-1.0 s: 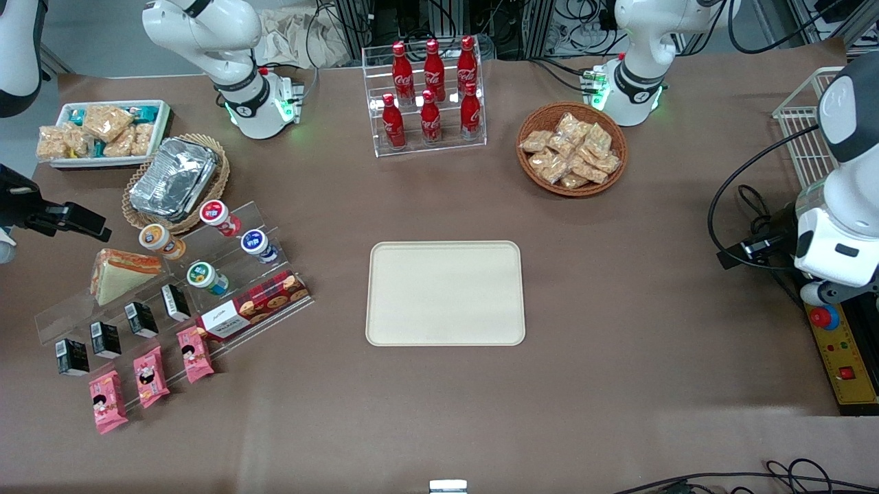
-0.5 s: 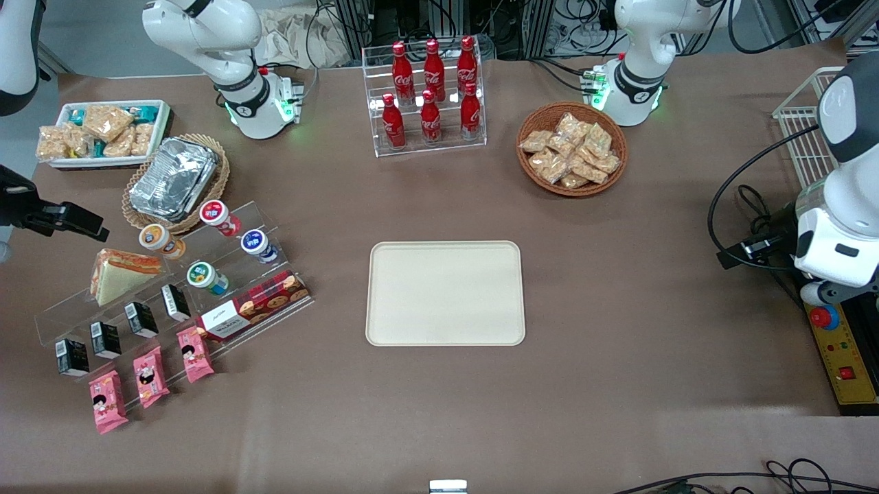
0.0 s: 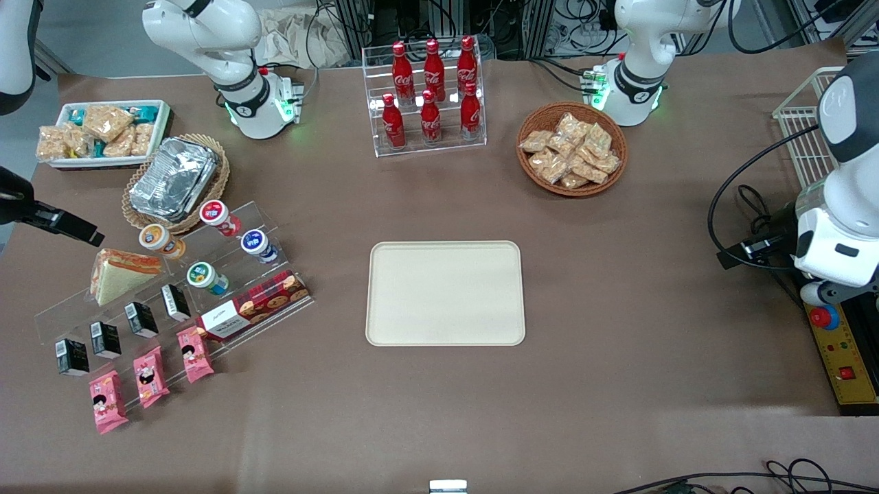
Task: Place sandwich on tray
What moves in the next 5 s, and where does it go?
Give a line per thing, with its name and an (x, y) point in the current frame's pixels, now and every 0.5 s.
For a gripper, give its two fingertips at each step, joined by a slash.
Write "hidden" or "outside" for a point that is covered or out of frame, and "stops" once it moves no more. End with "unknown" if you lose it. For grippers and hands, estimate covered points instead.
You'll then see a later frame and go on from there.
wrapped triangular sandwich: (121, 273) (121, 273) (121, 273) (121, 273) (121, 273) (121, 273) (121, 274) (124, 277) (127, 281) (150, 284) (245, 287)
gripper: (57, 227)/(101, 241) (60, 221)/(84, 256) (57, 237)/(69, 277) (78, 243)/(89, 281) (94, 239)/(104, 273) (109, 242)/(119, 275) (116, 254)/(122, 274) (94, 264)/(99, 276) (76, 262)/(85, 269) (138, 256)/(151, 260) (232, 257)/(246, 257)

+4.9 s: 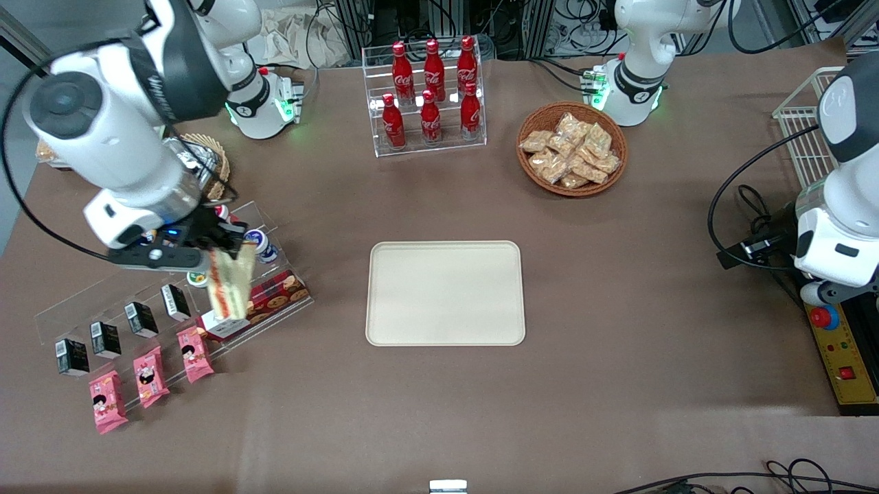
wrapped triangular sandwich: (231, 283) (297, 303) (375, 318) (443, 320) (460, 321) (454, 321) stops
gripper: (221, 254)/(234, 255) (275, 267)/(288, 266) (354, 303)/(365, 297) (423, 304)/(431, 296) (439, 315)/(442, 306) (437, 319)/(437, 310) (439, 314)/(439, 306) (437, 319)/(439, 298) (419, 303)/(424, 265) (340, 271)/(367, 233) (186, 261)/(235, 239)

